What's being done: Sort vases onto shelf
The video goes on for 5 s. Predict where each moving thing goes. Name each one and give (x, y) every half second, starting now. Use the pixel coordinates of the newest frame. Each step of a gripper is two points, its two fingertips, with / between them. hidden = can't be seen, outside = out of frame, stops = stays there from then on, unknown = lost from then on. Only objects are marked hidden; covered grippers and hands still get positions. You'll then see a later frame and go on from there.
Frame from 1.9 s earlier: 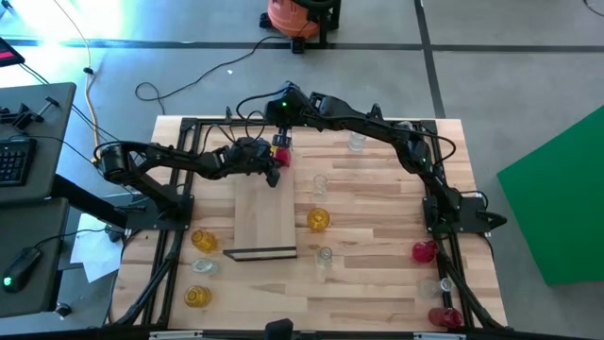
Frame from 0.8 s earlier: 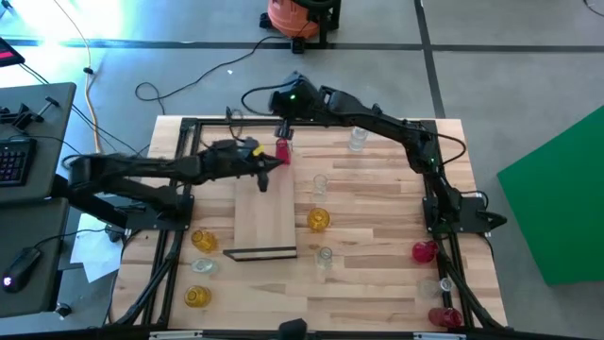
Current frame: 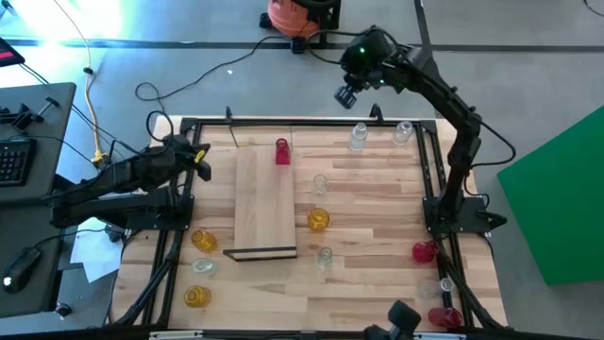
robot's right gripper: (344, 78)/(344, 78) (341, 90)/(341, 90) (340, 86)/(340, 86) (344, 78)/(344, 78) (362, 70)/(362, 70) (371, 82)/(371, 82) (376, 67)/(376, 67) (377, 83)/(377, 83) (394, 77)/(394, 77) (411, 80)/(411, 80) (383, 104)/(383, 104)

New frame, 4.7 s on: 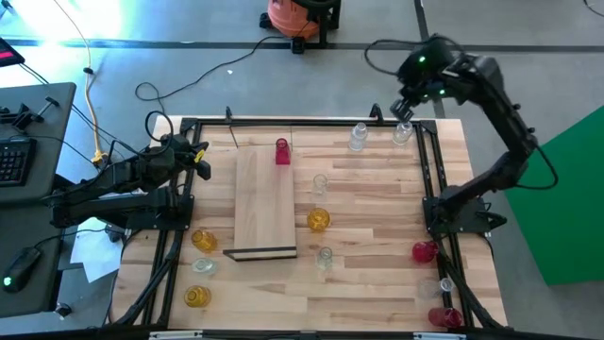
robot's right gripper: (399, 93)/(399, 93) (380, 109)/(380, 109) (381, 108)/(381, 108) (381, 108)/(381, 108) (378, 115)/(378, 115) (365, 137)/(365, 137) (376, 106)/(376, 106) (400, 79)/(400, 79) (404, 82)/(404, 82) (407, 83)/(407, 83) (400, 89)/(400, 89)

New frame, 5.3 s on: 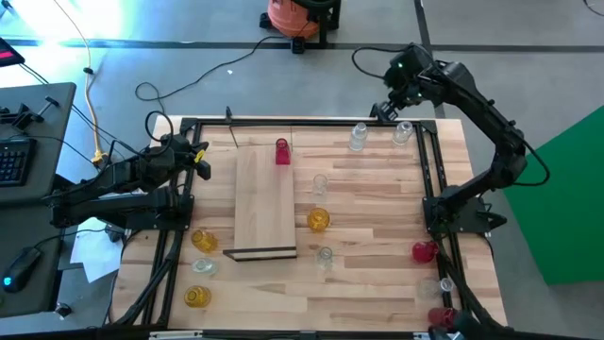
small clear glass vase: (320, 186) (320, 186) (320, 186) (320, 186) (320, 186) (320, 186) (320, 186) hidden hidden (311, 175) (285, 177)
robot's right gripper: (391, 98)/(391, 98) (371, 116)/(371, 116) (347, 145)/(347, 145) (329, 178)/(329, 178) (320, 190)/(320, 190) (319, 185)/(321, 178) (316, 192)/(317, 184) (313, 191)/(315, 184) (316, 188)/(316, 187) (310, 172)/(310, 172) (293, 170)/(293, 170)

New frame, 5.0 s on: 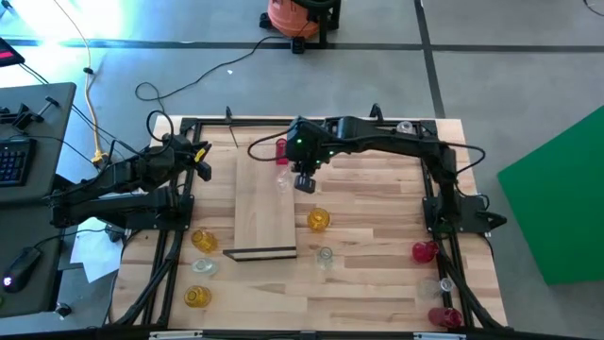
robot's left gripper: (209, 143)/(211, 144) (209, 143)/(211, 145) (210, 145)/(213, 147) (214, 150)/(216, 151) (237, 169)/(239, 171) (259, 178)/(259, 178) (269, 185)/(269, 185) (273, 188)/(273, 188) (273, 188)/(273, 188) (273, 187)/(273, 187) (263, 183)/(263, 183)
robot's right gripper: (293, 170)/(293, 170) (287, 174)/(287, 174) (286, 170)/(286, 170) (283, 172)/(283, 172) (283, 172)/(283, 172) (283, 171)/(283, 171) (283, 171)/(283, 171) (283, 171)/(283, 171) (279, 175)/(279, 172) (276, 174)/(276, 170) (274, 173)/(273, 169)

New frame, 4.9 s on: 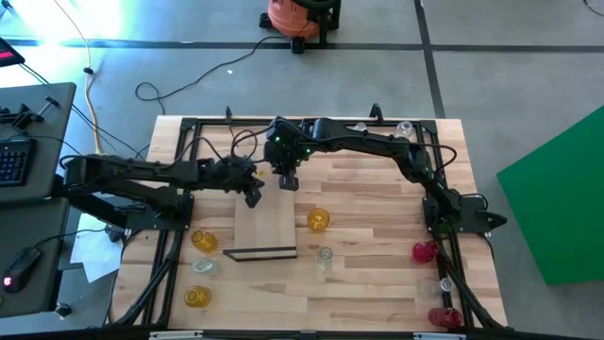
robot's left gripper: (264, 184)/(264, 184) (264, 180)/(264, 180) (271, 181)/(271, 181) (273, 176)/(273, 176) (270, 176)/(270, 176) (244, 167)/(244, 167) (216, 159)/(216, 159) stops
robot's right gripper: (274, 173)/(273, 169) (275, 173)/(274, 169) (276, 164)/(276, 160) (274, 168)/(275, 164) (280, 169)/(280, 164) (307, 181)/(307, 176) (306, 210)/(307, 205) (302, 213)/(305, 209) (305, 230)/(308, 226) (307, 225)/(311, 221) (317, 222)/(319, 218)

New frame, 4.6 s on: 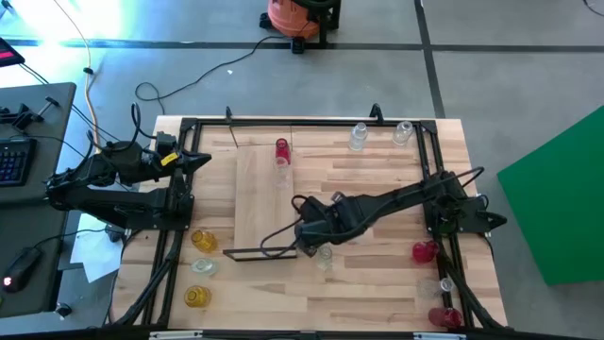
robot's right gripper: (312, 224)/(315, 221) (315, 219)/(317, 215) (316, 226)/(318, 222) (309, 223)/(313, 217) (313, 219)/(316, 211) (313, 217)/(317, 209) (316, 217)/(318, 212) (317, 215)/(317, 214) (304, 199)/(304, 198) (293, 203)/(293, 201) (286, 209)/(286, 208)

